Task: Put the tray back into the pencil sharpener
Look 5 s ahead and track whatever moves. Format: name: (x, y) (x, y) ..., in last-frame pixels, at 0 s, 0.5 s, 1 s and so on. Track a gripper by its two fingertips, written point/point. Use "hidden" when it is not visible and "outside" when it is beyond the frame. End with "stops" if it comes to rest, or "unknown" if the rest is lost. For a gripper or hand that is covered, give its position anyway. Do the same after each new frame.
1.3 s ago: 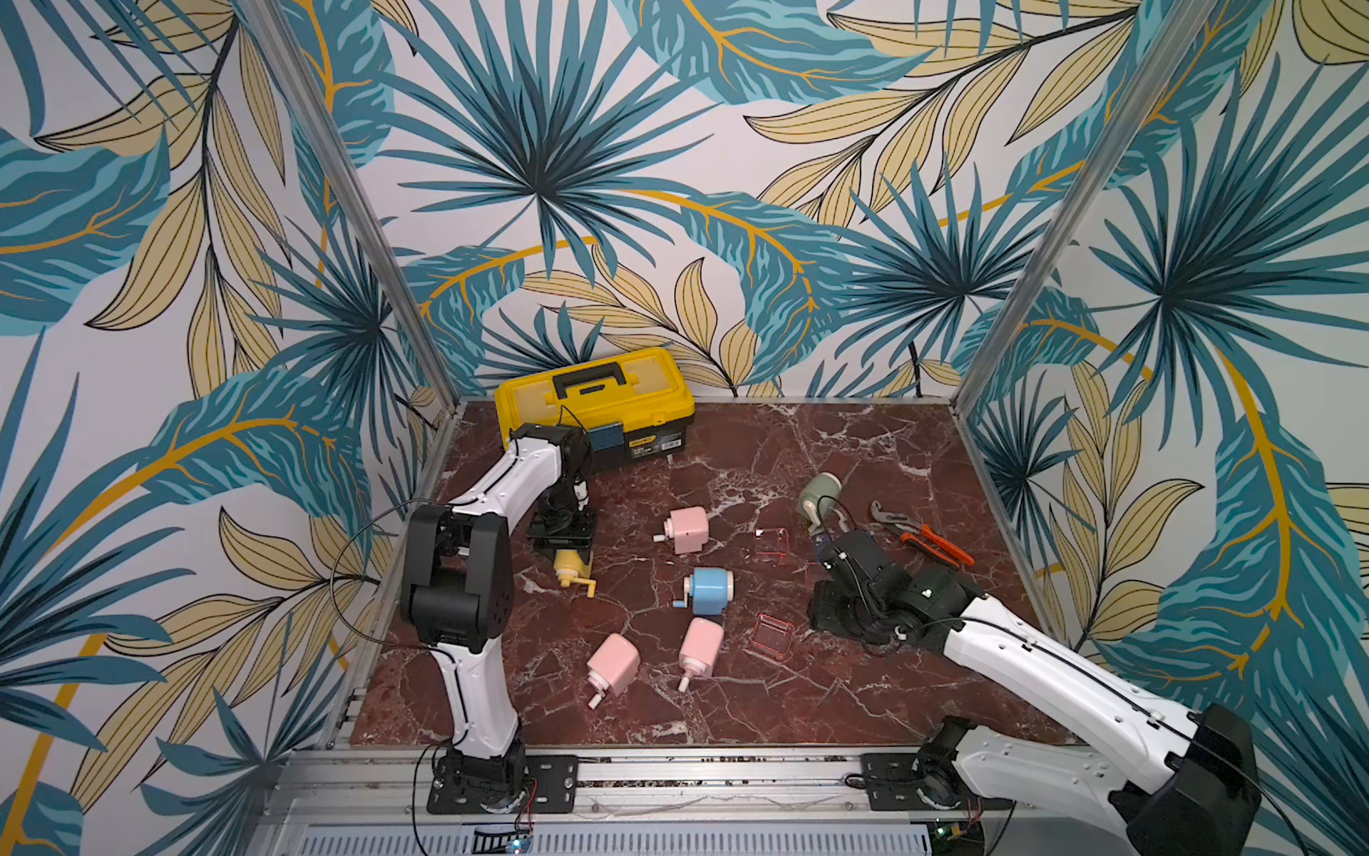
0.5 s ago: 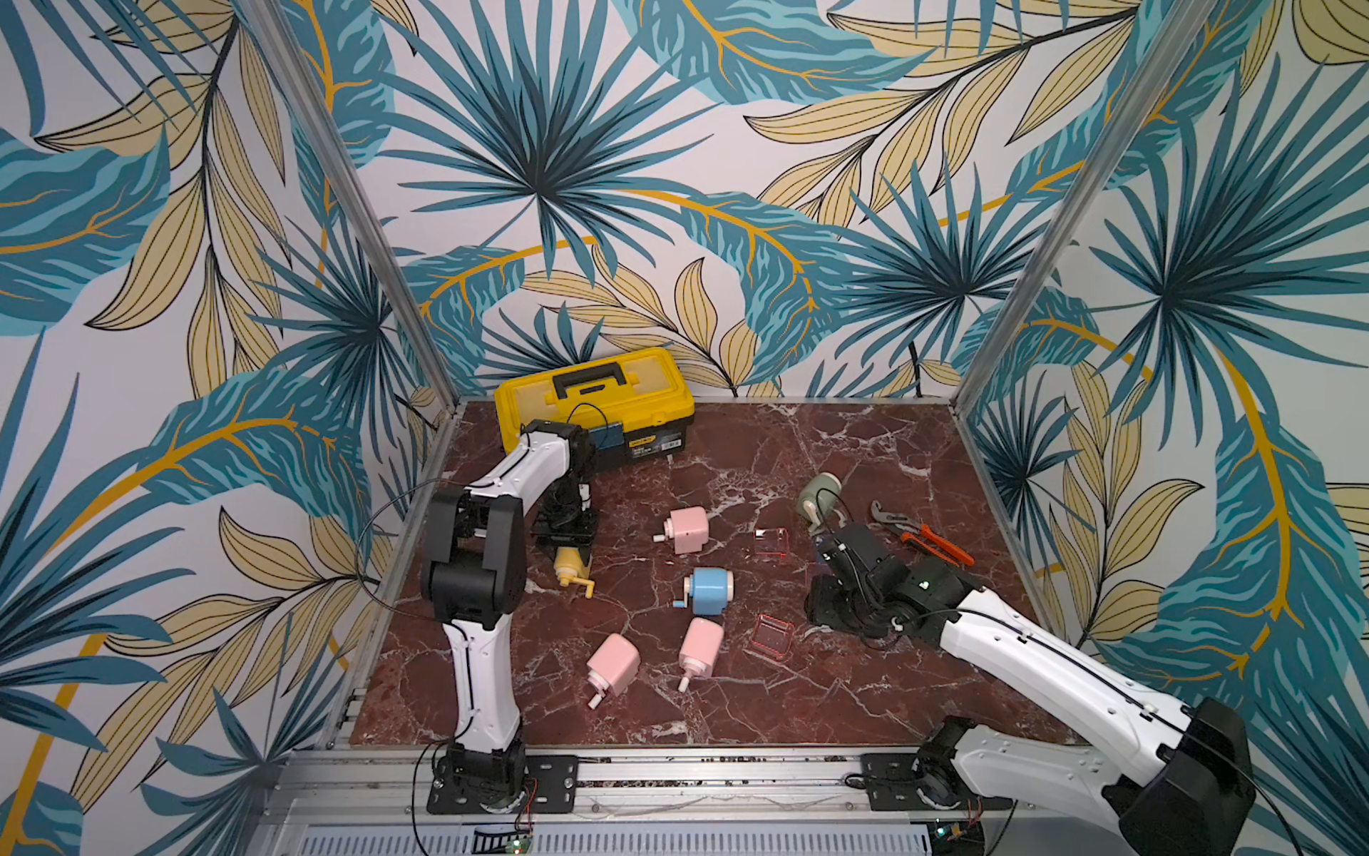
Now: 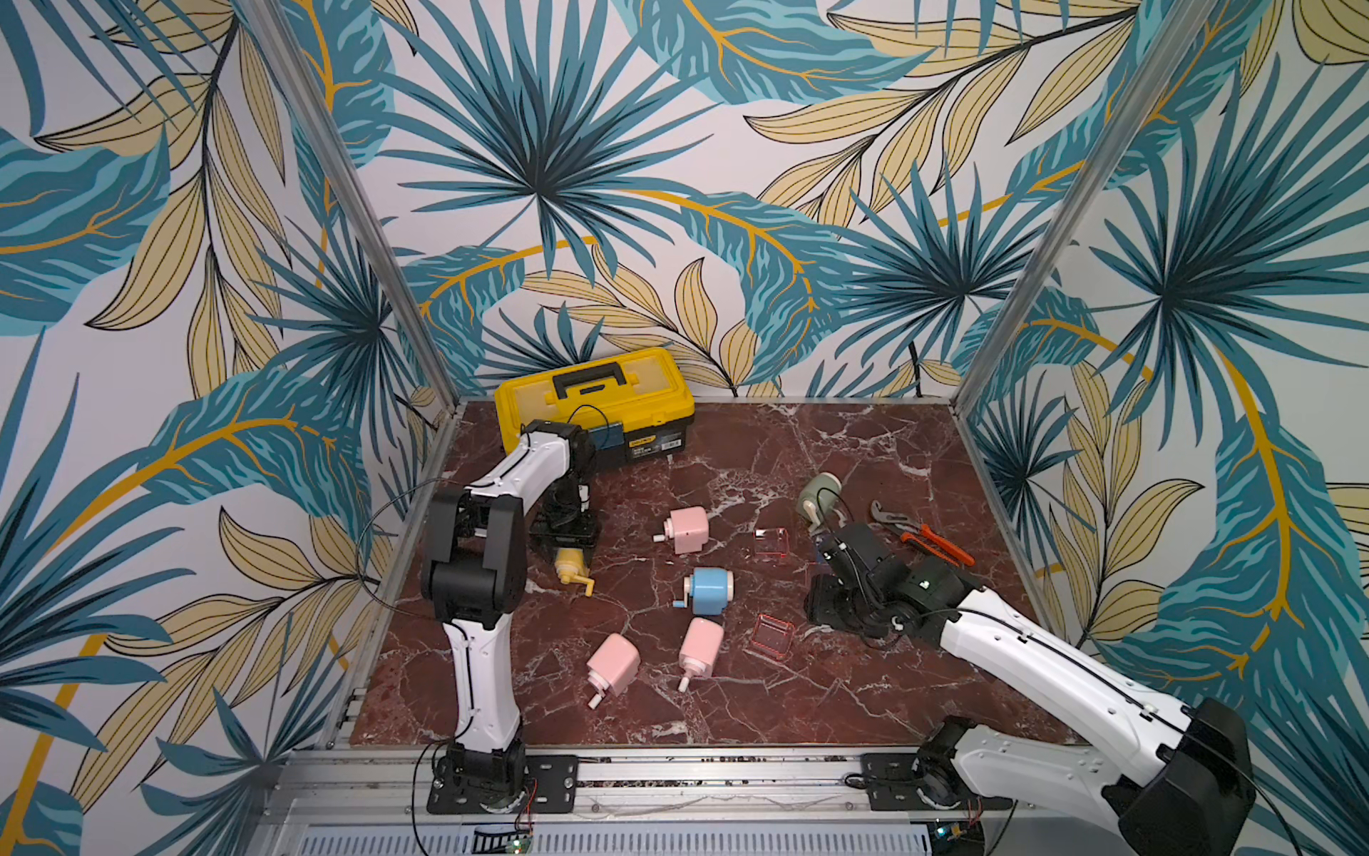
clear pink tray: (770, 638) (770, 638) (770, 638) (770, 638) (770, 638) (770, 638) (782, 659) stops
robot's left gripper: (553, 565)/(588, 567) (544, 543)/(585, 547) (584, 509)/(624, 519) (645, 554)/(679, 569) (644, 550)/(679, 568) (636, 545)/(672, 564) (628, 545)/(669, 564) (643, 568)/(682, 586) (672, 607)/(718, 633) (674, 624)/(727, 651) (684, 640)/(721, 660)
robot's right gripper: (805, 605)/(840, 613) (805, 605)/(840, 613) (791, 611)/(823, 619) (778, 627)/(802, 635) (780, 633)/(793, 638) (783, 640)/(788, 642) (805, 649)/(807, 649) (803, 661)/(804, 661) (798, 652)/(817, 650) (818, 650)/(839, 652) (820, 653)/(841, 655)

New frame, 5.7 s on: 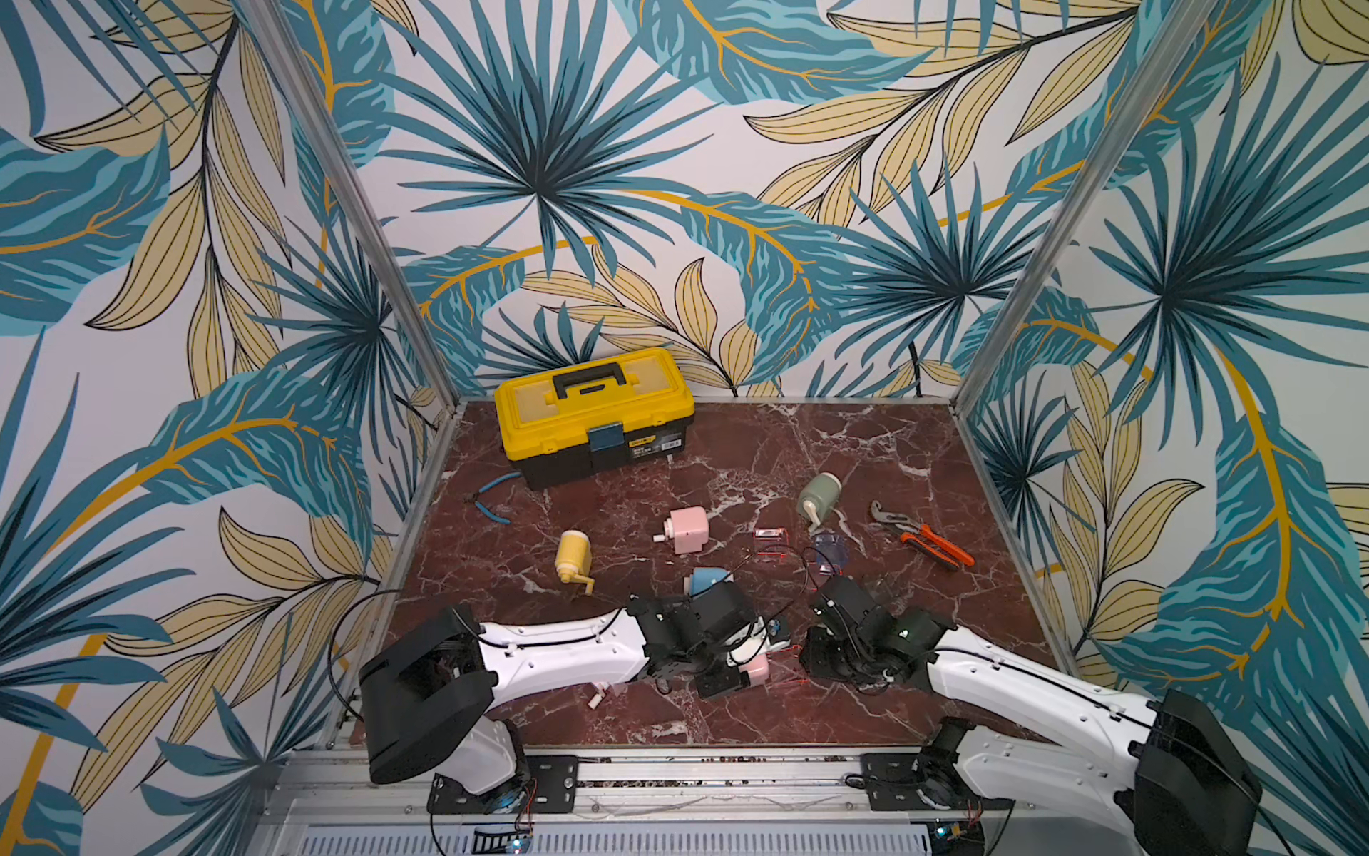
pink pencil sharpener: (742, 661) (748, 661) (751, 661) (754, 661) (757, 661) (758, 661) (759, 661) (759, 661) (753, 644) (742, 618) hidden
robot's left gripper: (705, 645)/(725, 673) (736, 648)/(746, 682) (744, 648)/(753, 682) (747, 648)/(755, 682) (750, 648)/(756, 682) (751, 647)/(757, 681) (753, 645)/(759, 679) (753, 645)/(760, 678) (746, 638)/(756, 671) (687, 580)/(716, 599) (621, 554)/(652, 556)
robot's right gripper: (808, 660)/(828, 663) (801, 660)/(821, 664) (794, 659)/(810, 662) (792, 661)/(802, 662) (790, 658)/(799, 660) (781, 655)/(789, 657) (795, 646)/(808, 651) (784, 659)/(793, 662) (804, 647)/(815, 652) (836, 622)/(849, 628) (830, 617)/(843, 621)

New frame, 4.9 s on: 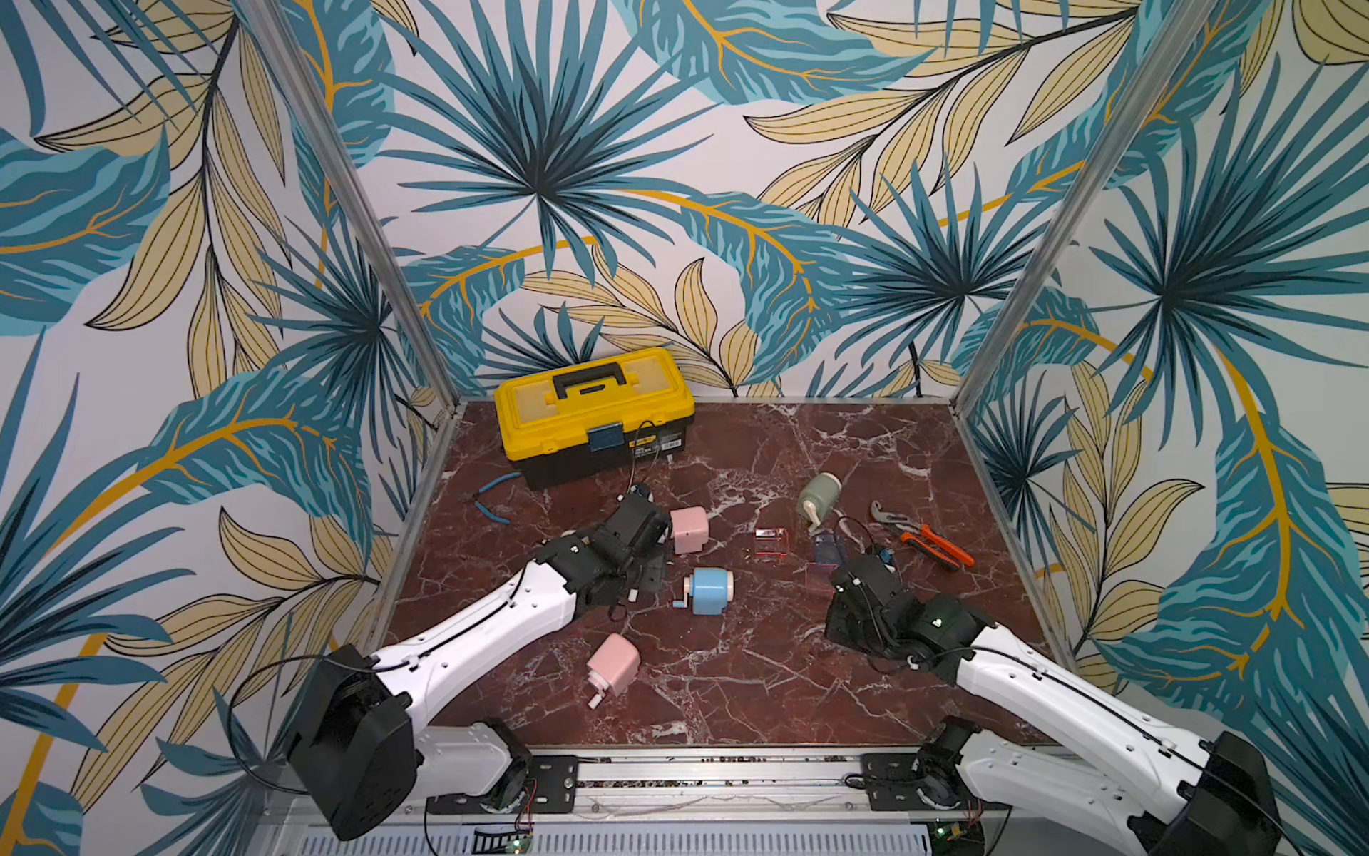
clear pink tray: (824, 584) (824, 584) (824, 584) (824, 584) (824, 584) (824, 584) (824, 584) (824, 584) (824, 588) (814, 606) (804, 625)
robot's left gripper: (628, 556)/(659, 560) (618, 555)/(648, 556) (605, 555)/(635, 554) (600, 558)/(638, 558) (598, 542)/(643, 543) (599, 498)/(647, 507) (618, 512)/(662, 524) stops
robot's right gripper: (830, 618)/(843, 622) (830, 617)/(843, 621) (830, 617)/(843, 621) (829, 617)/(843, 622) (827, 619)/(842, 624) (823, 601)/(842, 607) (827, 569)/(848, 574) (831, 575)/(844, 577) (830, 581)/(838, 583) (827, 586)/(829, 586) (810, 628)/(811, 628)

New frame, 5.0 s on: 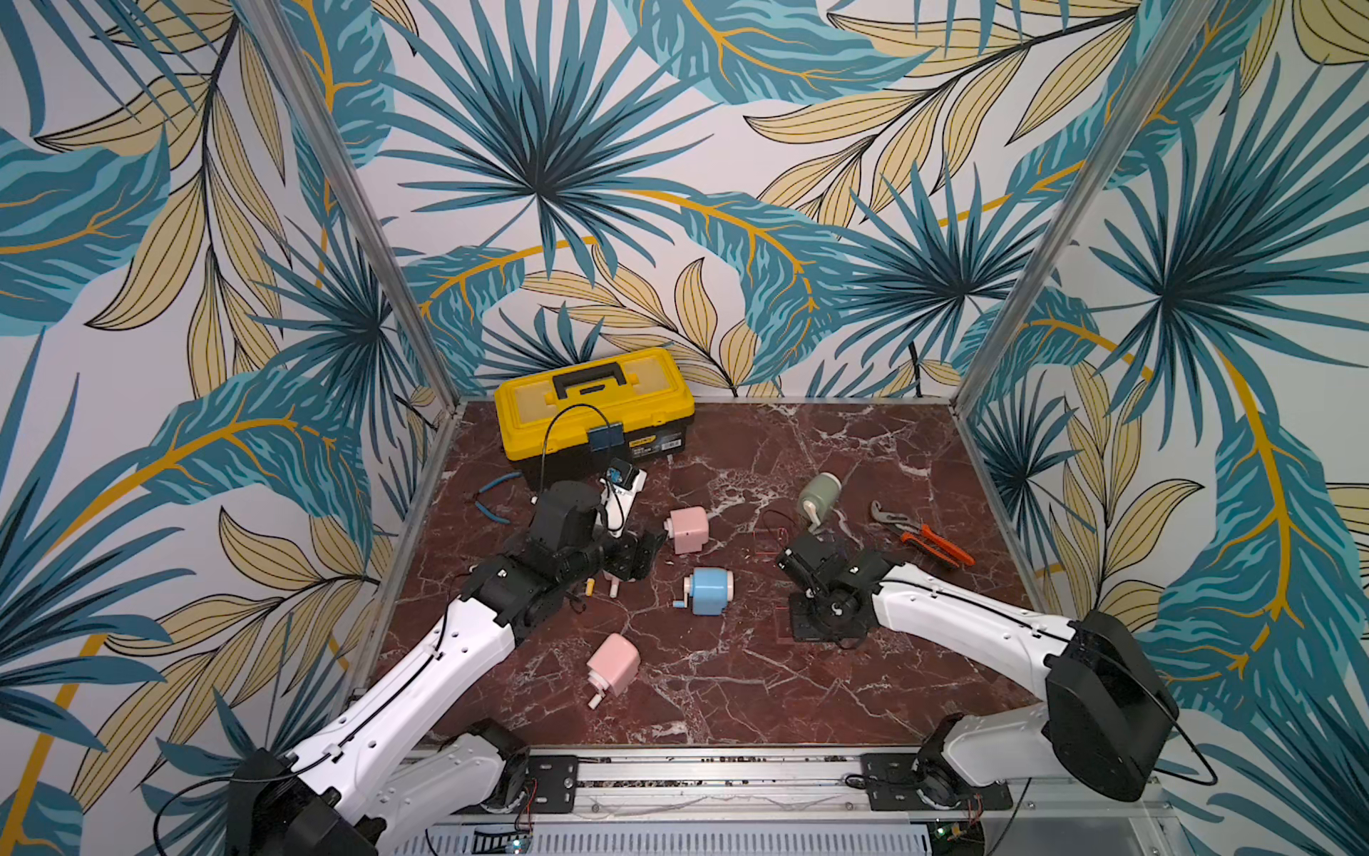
pink pencil sharpener: (612, 666) (612, 666) (612, 666) (612, 666) (612, 666) (619, 669) hidden (719, 651) (724, 651) stops
clear pink tray: (804, 625) (798, 633) (791, 641) (787, 646) stops
robot's left gripper: (624, 514)/(664, 534) (614, 532)/(654, 552) (600, 569)/(640, 582) (596, 628)/(644, 643) (590, 652)/(641, 667) (603, 667)/(635, 679) (658, 654)/(683, 679) (714, 643)/(724, 677) stops
robot's right gripper: (810, 628)/(811, 628) (797, 657)/(800, 657) (783, 648)/(812, 647) (786, 638)/(818, 637) (791, 640)/(823, 639) (792, 641)/(823, 640) (801, 643)/(833, 644) (810, 649)/(840, 654) (806, 650)/(836, 655) (806, 651)/(835, 656) (797, 651)/(825, 655)

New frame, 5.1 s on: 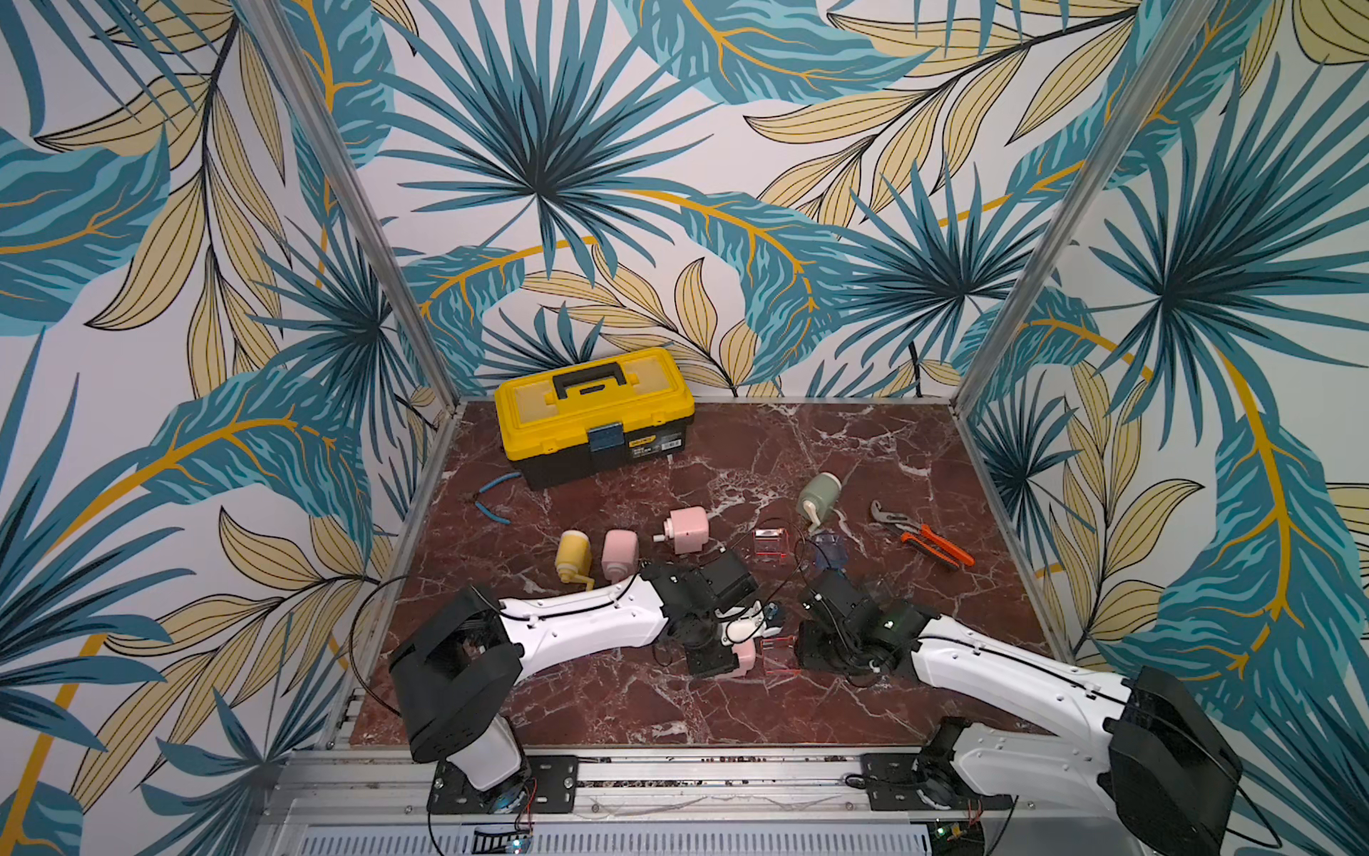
robot's right gripper: (795, 650)/(822, 654) (781, 648)/(796, 650) (768, 646)/(780, 647) (772, 643)/(781, 645) (774, 644)/(783, 645) (773, 641)/(780, 643) (768, 641)/(775, 643) (764, 640)/(776, 643) (787, 634)/(798, 638) (760, 647)/(767, 650) (792, 631)/(804, 637)

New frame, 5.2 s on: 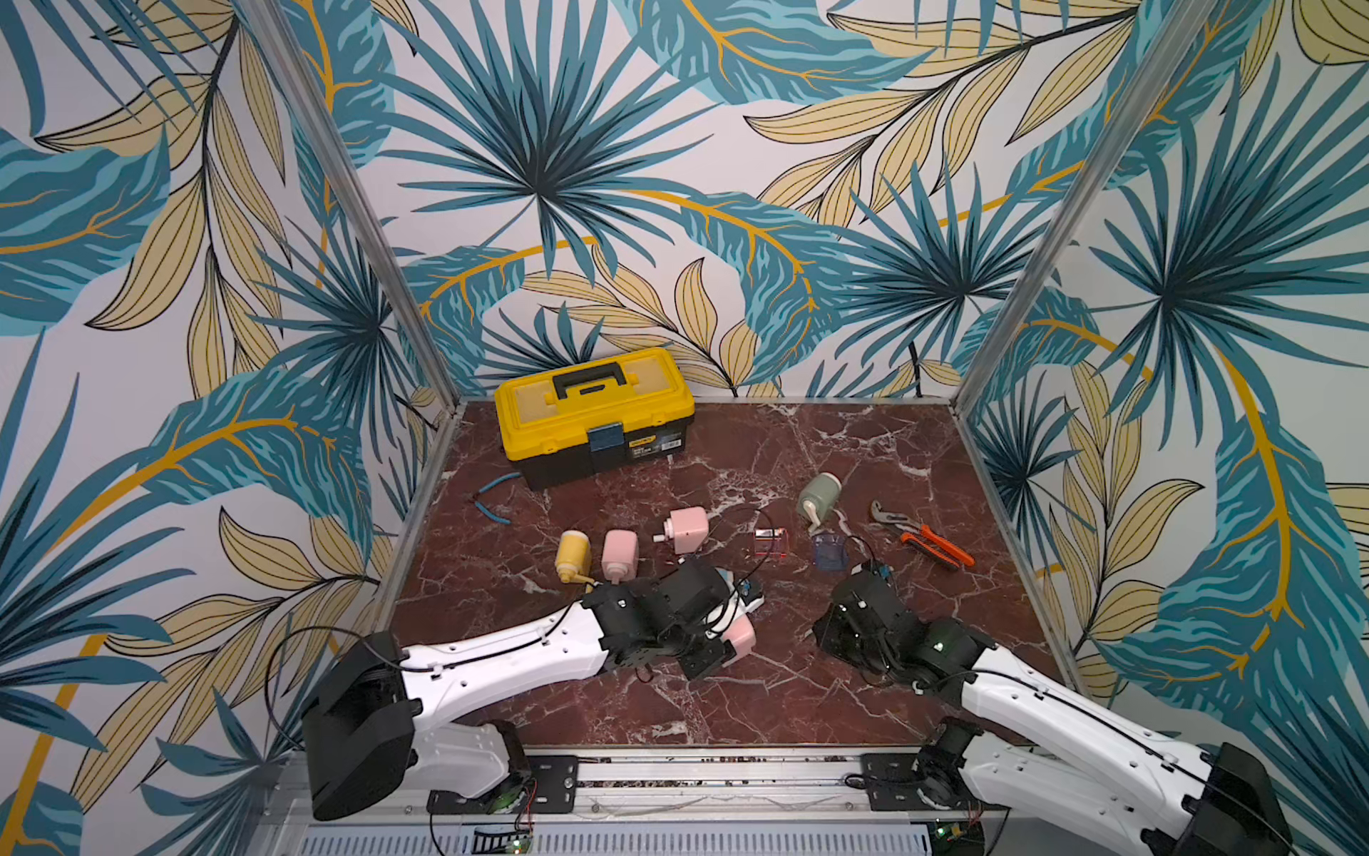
pink pencil sharpener: (729, 633) (612, 557) (533, 529) (517, 565) stops
robot's left gripper: (714, 624)/(732, 654) (619, 545)/(651, 558) (494, 536)/(529, 537) (497, 557)/(528, 558) (507, 560)/(537, 560) (504, 559)/(539, 559) (491, 535)/(534, 536) (541, 503)/(580, 523) (620, 533)/(647, 565) (671, 565)/(692, 601) (674, 556)/(697, 592)
robot's right gripper: (814, 627)/(828, 633) (814, 624)/(829, 629) (812, 622)/(826, 627) (809, 620)/(824, 625) (813, 622)/(827, 627) (811, 621)/(826, 626) (812, 619)/(828, 624) (791, 564)/(811, 566) (806, 540)/(829, 541) (842, 542)/(866, 551) (837, 549)/(853, 569)

